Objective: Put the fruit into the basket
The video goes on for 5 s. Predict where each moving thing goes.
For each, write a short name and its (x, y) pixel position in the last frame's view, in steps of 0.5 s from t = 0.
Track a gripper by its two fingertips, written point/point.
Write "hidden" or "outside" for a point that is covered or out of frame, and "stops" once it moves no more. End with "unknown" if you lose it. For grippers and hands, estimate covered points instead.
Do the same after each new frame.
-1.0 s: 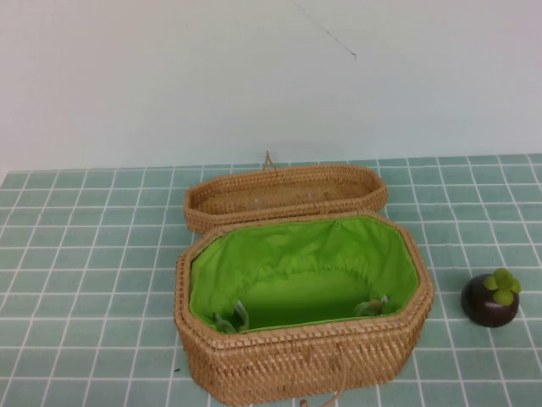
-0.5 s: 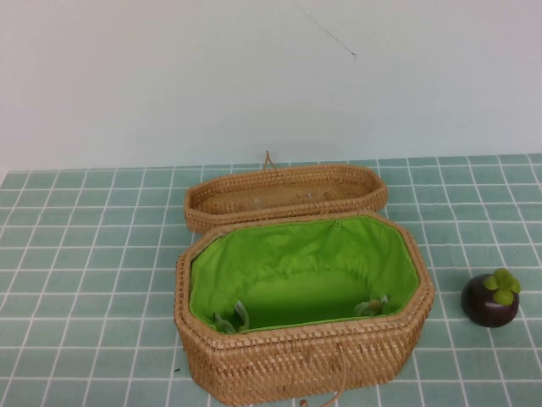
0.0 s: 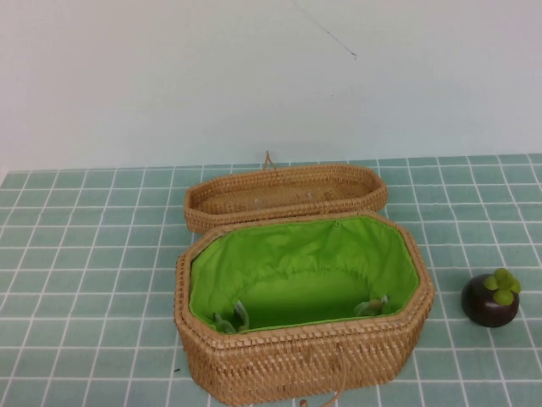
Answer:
dark purple mangosteen: (491, 298) (491, 298) (491, 298) (491, 298) (491, 298) (491, 298) (452, 287) (388, 267) (323, 247) (314, 274) (317, 290)
black robot gripper: outside outside outside outside (488, 268)/(540, 258) (477, 297)/(532, 283) (433, 302)/(488, 284) (371, 284)/(420, 265) (308, 267)/(351, 246) (297, 269)/(345, 245) (372, 170)/(417, 157)

